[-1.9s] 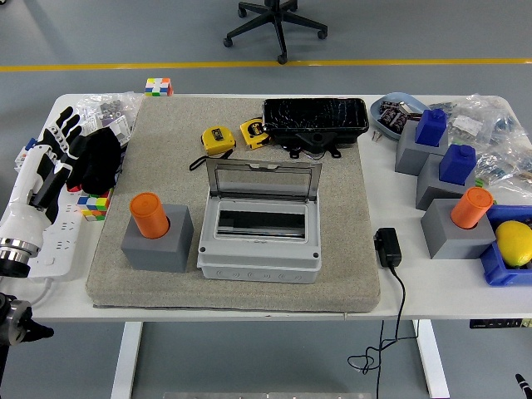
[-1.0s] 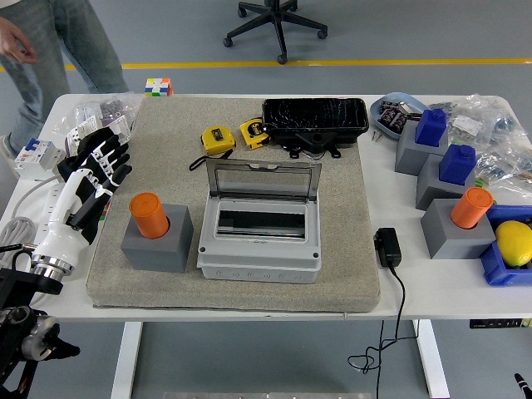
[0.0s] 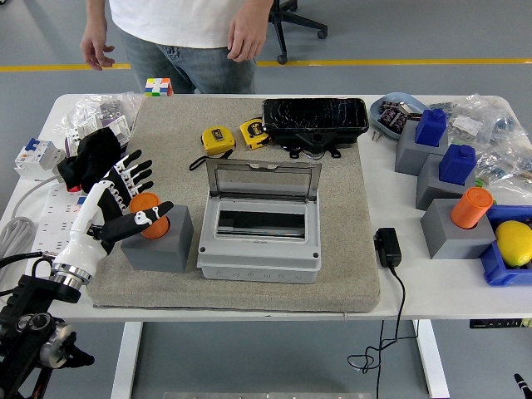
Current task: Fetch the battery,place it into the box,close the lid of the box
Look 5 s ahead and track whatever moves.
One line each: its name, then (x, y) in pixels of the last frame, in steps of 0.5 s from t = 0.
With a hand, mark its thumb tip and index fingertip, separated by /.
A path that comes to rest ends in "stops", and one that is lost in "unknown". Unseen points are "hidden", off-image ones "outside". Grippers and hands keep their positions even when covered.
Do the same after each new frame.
orange cylindrical battery: (150, 215) (150, 215) (150, 215) (149, 215) (149, 216) (149, 218) (149, 220) (147, 224) (145, 224) (143, 215) (124, 179)
gray block with round hole: (158, 238) (158, 238) (158, 238) (158, 238) (158, 238) (158, 240) (159, 242) (158, 244) (153, 248) stops
left robot hand: (170, 204)/(139, 153) (175, 209)/(149, 162) (179, 212)/(159, 172) (181, 213)/(163, 178) (182, 214)/(165, 181) (185, 215)/(167, 191) (187, 215)/(166, 200) (189, 217)/(162, 207) (190, 219)/(160, 207) (189, 205)/(159, 193) (176, 171)/(141, 158)
human hand on the left: (113, 48)/(111, 65) (160, 27)/(157, 39) (170, 7)/(166, 15) outside outside outside outside outside outside outside (190, 42)/(183, 49)
human hand on the right: (229, 47)/(230, 57) (249, 118)/(244, 138) (261, 161)/(253, 187) (261, 161)/(253, 187) (261, 161)/(253, 187) (261, 161)/(253, 187) (261, 161)/(253, 187) (261, 161)/(253, 187) (271, 158)/(263, 180) (270, 160)/(266, 185) (270, 160)/(266, 185)

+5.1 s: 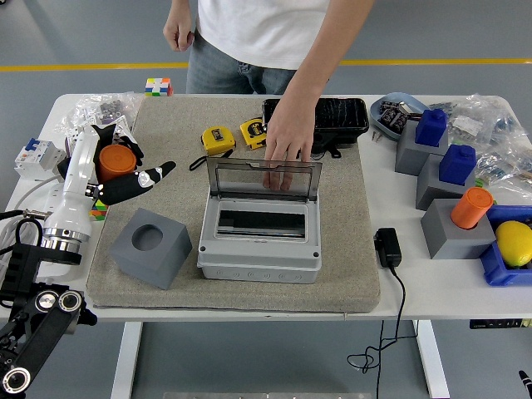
orange cylindrical battery: (121, 171) (182, 164) (249, 195) (269, 208) (271, 212) (274, 210) (283, 214) (293, 223) (291, 225) (290, 229) (288, 230)
left robot hand: (174, 165)/(138, 151) (244, 181)/(213, 145) (301, 223)/(280, 177) (311, 238)/(297, 192) (315, 241)/(299, 196) (325, 238)/(300, 195) (338, 241)/(309, 199) (347, 253)/(320, 209) (344, 253)/(318, 211) (344, 256)/(318, 215) (342, 253)/(319, 210)
right robot hand: (521, 371)/(530, 387) (525, 370)/(530, 386) (528, 368)/(530, 384) (528, 367)/(530, 383) (529, 368)/(530, 384) (529, 368)/(530, 383) stops

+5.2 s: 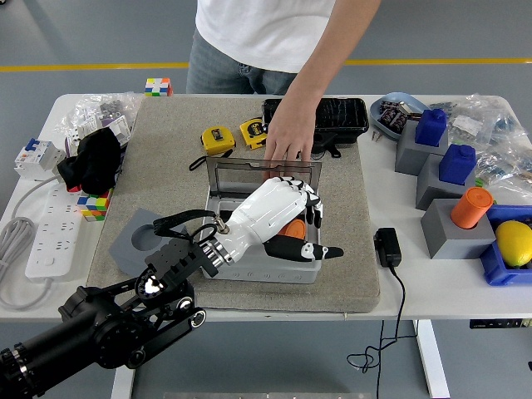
orange cylindrical battery: (287, 230) (267, 224) (265, 223) (263, 223) (255, 224) (245, 222) stops
left robot hand: (342, 252)/(319, 208) (342, 241)/(335, 188) (342, 206)/(335, 118) (329, 173)/(315, 81) (320, 160)/(303, 68) (321, 156)/(303, 62) (303, 149)/(282, 81) (284, 172)/(260, 132) (275, 185)/(250, 150) (268, 189)/(244, 153) (258, 189)/(234, 154)
human hand on the right: (270, 160)/(265, 185) (270, 160)/(265, 185) (301, 160)/(298, 179) (306, 183)/(310, 191) (265, 197)/(275, 203) (317, 150)/(325, 153) (263, 162)/(258, 189) stops

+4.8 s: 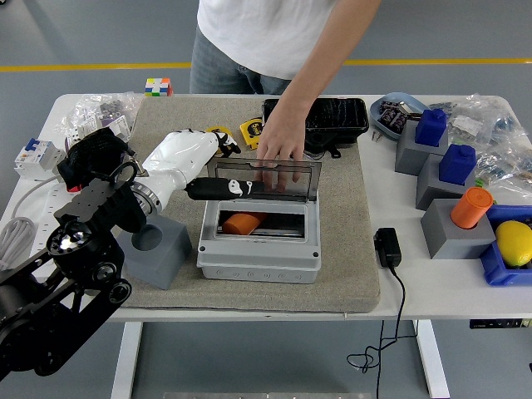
tinted transparent box lid: (263, 180) (263, 180) (263, 186) (262, 188) (261, 183) (260, 179) (260, 179) (261, 185) (262, 198) (260, 218) (260, 218)
left robot hand: (263, 187)/(239, 151) (252, 192)/(227, 159) (245, 201)/(224, 171) (230, 214)/(211, 183) (222, 213)/(209, 185) (252, 188)/(242, 152) (263, 168)/(249, 140) (263, 200)/(252, 170) (269, 227)/(260, 193) (266, 251)/(258, 218) (263, 212)/(254, 179)
human hand on the right: (262, 161)/(257, 186) (262, 161)/(256, 187) (261, 162)/(257, 189) (259, 163)/(256, 188) (258, 163)/(254, 188) (258, 162)/(255, 188) (258, 162)/(255, 188) (258, 163)/(254, 188) (258, 164)/(256, 188) (258, 165)/(255, 190) (226, 138)/(228, 156)

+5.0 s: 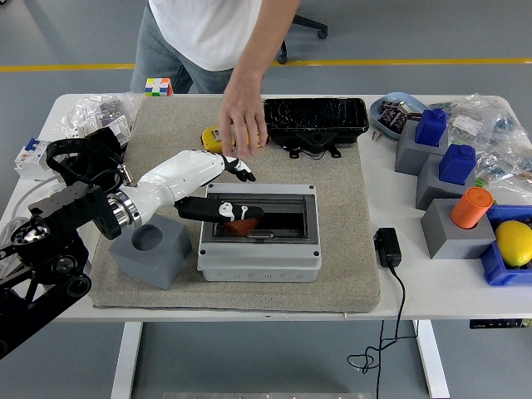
left robot hand: (263, 212)/(254, 179) (201, 81)/(199, 53) (46, 8)/(75, 1) (8, 33)/(56, 23) (24, 57)/(53, 52) (59, 81)/(66, 78) (51, 83)/(69, 86) (42, 77)/(63, 79) (6, 70)/(32, 67) (9, 82)/(35, 80) (11, 89)/(37, 88)
right robot hand: outside (529, 366)/(530, 382) (516, 366)/(530, 382) (510, 366)/(530, 382) (513, 365)/(530, 381) (512, 368)/(530, 384) (511, 369)/(530, 385) (511, 367)/(530, 383) (512, 361)/(530, 376) (508, 365)/(530, 381) (507, 372)/(530, 388)

